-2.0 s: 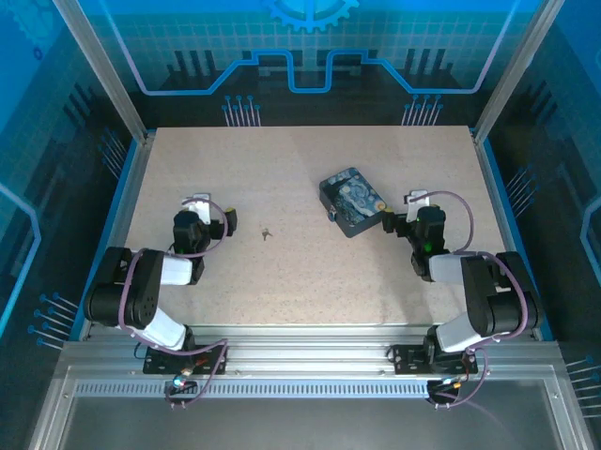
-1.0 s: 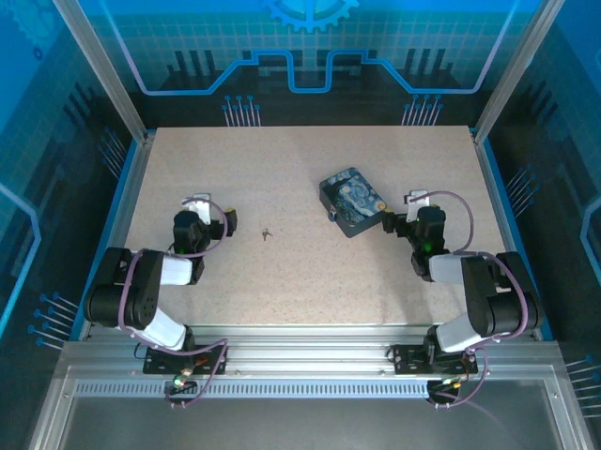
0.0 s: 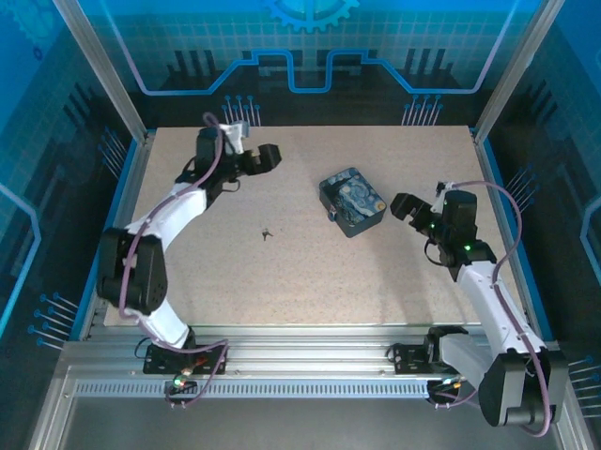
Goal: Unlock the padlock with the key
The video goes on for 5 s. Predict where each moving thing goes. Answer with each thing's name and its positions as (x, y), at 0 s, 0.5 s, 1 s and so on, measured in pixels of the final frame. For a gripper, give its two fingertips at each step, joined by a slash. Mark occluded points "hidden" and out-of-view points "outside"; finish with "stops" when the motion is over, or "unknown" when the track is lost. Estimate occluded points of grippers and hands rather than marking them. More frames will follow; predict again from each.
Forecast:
blue Starry Night tin box: (352, 202) (352, 202) (352, 202) (359, 208) (363, 217) (360, 217) (340, 215) (328, 214) stops
small blue padlock: (332, 216) (332, 216) (332, 216) (338, 223) (350, 236) (352, 239) (337, 238) (327, 238) stops
robot's left gripper: (254, 157)/(278, 152) (308, 164)/(331, 161) (324, 178)/(346, 176) (332, 193)/(352, 193) (336, 206)/(356, 208) (330, 214)/(348, 215) (308, 220)/(326, 219) (296, 221)/(314, 220) (292, 224)/(311, 222) (284, 225)/(305, 222) (259, 231)/(281, 227)
robot's right gripper: (397, 200)/(423, 214) (383, 225)/(406, 240) (380, 230)/(402, 246) (376, 231)/(399, 247) (379, 222)/(395, 236) (377, 215)/(390, 227) (354, 208)/(369, 217) (340, 204)/(356, 213) (338, 208)/(354, 217) (341, 211)/(360, 221) (349, 210)/(369, 216)

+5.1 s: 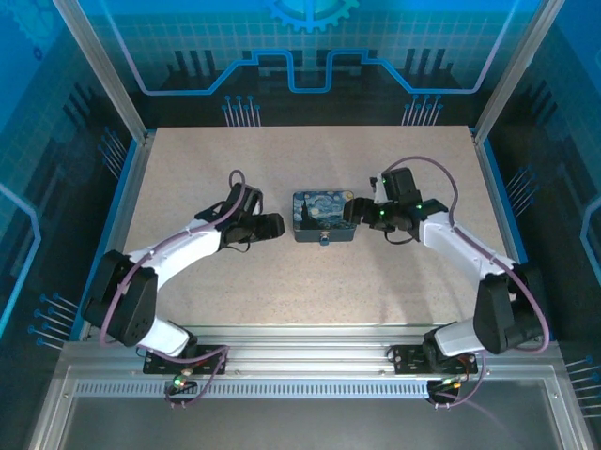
small silver keys: hidden (267, 233) (267, 233) hidden hidden hidden hidden (320, 223) (322, 222) (324, 220) (322, 216)
robot's left gripper: (257, 231)/(278, 227) (260, 224)/(274, 223) (262, 230)/(270, 230) (266, 230)/(266, 230) (265, 226)/(265, 226) (282, 216)/(282, 216) (317, 216)/(317, 216) (321, 220)/(321, 220) (322, 220)/(322, 220) (318, 218)/(326, 219) (295, 214)/(307, 213)
robot's right gripper: (346, 214)/(367, 218) (328, 238)/(347, 235) (328, 238)/(347, 235) (330, 243)/(349, 240) (331, 243)/(350, 240) (326, 237)/(338, 234) (320, 230)/(329, 222) (320, 227)/(325, 221) (322, 227)/(323, 226) (323, 225)/(324, 225) (328, 213)/(328, 213)

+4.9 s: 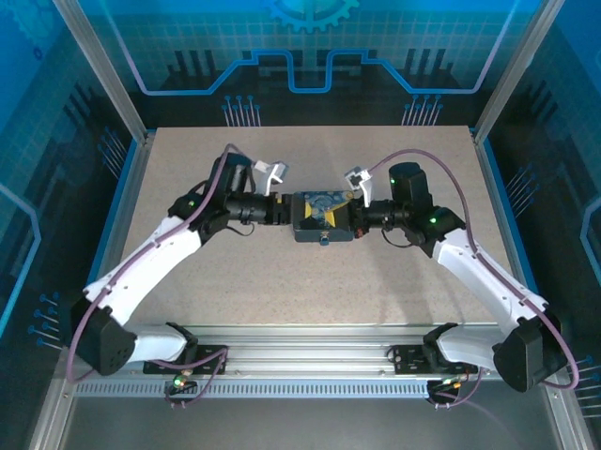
small silver keys: (322, 217) (323, 210) (320, 209) (320, 208) (320, 209) (322, 211) (322, 217) (319, 229) (315, 241) (315, 246) (314, 246)
robot's left gripper: (298, 212)/(310, 212) (297, 222)/(306, 219) (314, 210)/(317, 209) (319, 211)/(320, 210) (320, 210)/(320, 210) (320, 210)/(320, 210) (317, 214)/(317, 214) (307, 234)/(308, 234) (307, 244)/(307, 244) stops
robot's right gripper: (327, 215)/(328, 215) (328, 208)/(328, 207) (325, 206)/(326, 206) (324, 203)/(325, 203) (323, 203)/(323, 203) (324, 205)/(324, 205) (345, 208)/(351, 208) (337, 224)/(341, 223) (319, 234)/(321, 231) (315, 240)/(316, 237) (316, 241)/(316, 241)

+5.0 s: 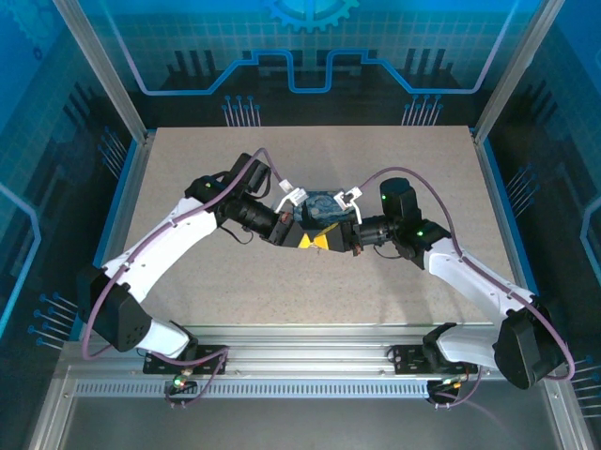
small silver keys: (314, 246) (311, 240) hidden hidden hidden hidden hidden (305, 195) stops
robot's left gripper: (308, 245)/(308, 245) (302, 230)/(306, 231) (272, 210)/(293, 201) (293, 205)/(304, 189) (303, 199)/(310, 186) (308, 195)/(310, 190) (309, 193)/(310, 193) (303, 192)/(303, 192) (297, 190)/(297, 190) (301, 188)/(301, 188) (303, 184)/(303, 184)
robot's right gripper: (316, 241)/(316, 241) (317, 239)/(317, 238) (330, 216)/(330, 215) (317, 198)/(318, 198) (314, 199)/(315, 198) (312, 201)/(312, 200) (311, 202)/(314, 199) (331, 202)/(345, 192) (316, 206)/(326, 204) (312, 194)/(316, 197) (311, 190)/(312, 192)

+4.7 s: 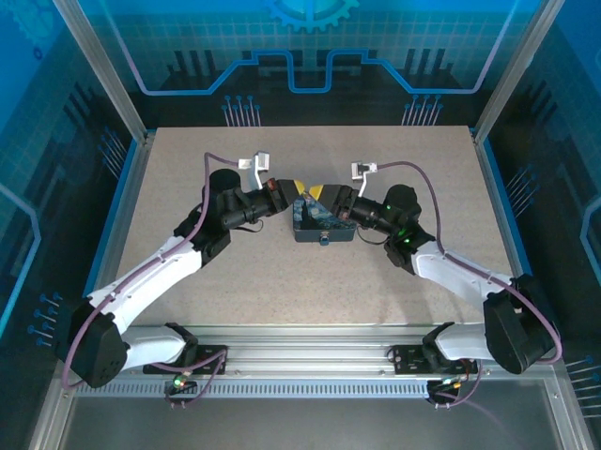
small silver keys: (306, 192) (306, 192) (306, 193) (305, 194) (312, 201) (325, 199) (338, 197) (346, 196) hidden hidden hidden
robot's left gripper: (303, 186)/(303, 186) (303, 184)/(303, 183) (303, 183)/(303, 183) (298, 188)/(304, 184) (304, 193)/(308, 189) (311, 196)/(311, 196) (297, 205)/(311, 197) (293, 240)/(314, 242) (307, 247)/(330, 253) (316, 240)/(339, 248) (316, 240)/(340, 249)
robot's right gripper: (312, 190)/(315, 193) (310, 190)/(311, 192) (309, 192)/(309, 193) (312, 196)/(312, 196) (318, 202)/(318, 202) (318, 204)/(318, 204) (333, 200)/(333, 200) (364, 189)/(364, 189) (372, 191)/(373, 191) (366, 190)/(366, 190) (358, 193)/(359, 193)

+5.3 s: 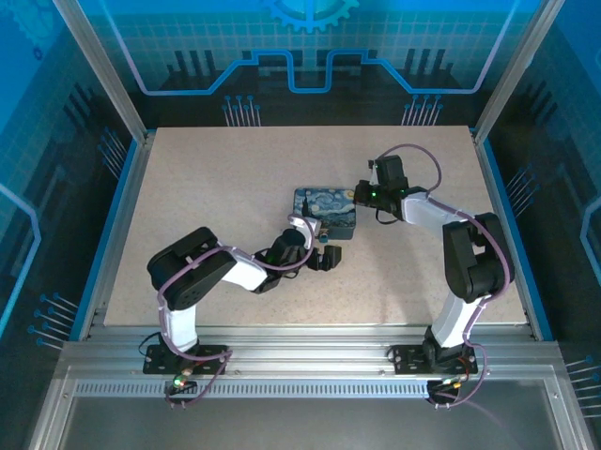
blue Starry Night tin box: (324, 214) (320, 206) (316, 205) (312, 205) (305, 204) (300, 203) (300, 199) stops
small blue padlock: (323, 237) (323, 231) (319, 229) (314, 228) hidden hidden (303, 221) (303, 220) stops
robot's left gripper: (313, 240)/(338, 249) (318, 235)/(342, 244) (321, 228)/(340, 235) (310, 230)/(333, 236) (299, 228)/(326, 233) (299, 227)/(325, 233) (301, 223)/(319, 226) (304, 224)/(318, 225) (305, 223)/(319, 224) (309, 221)/(321, 221) (310, 221)/(319, 221)
robot's right gripper: (357, 193)/(358, 193) (352, 194)/(353, 194) (351, 195)/(352, 195) (350, 196)/(351, 196) (337, 202)/(338, 202) (335, 203)/(336, 203) stops

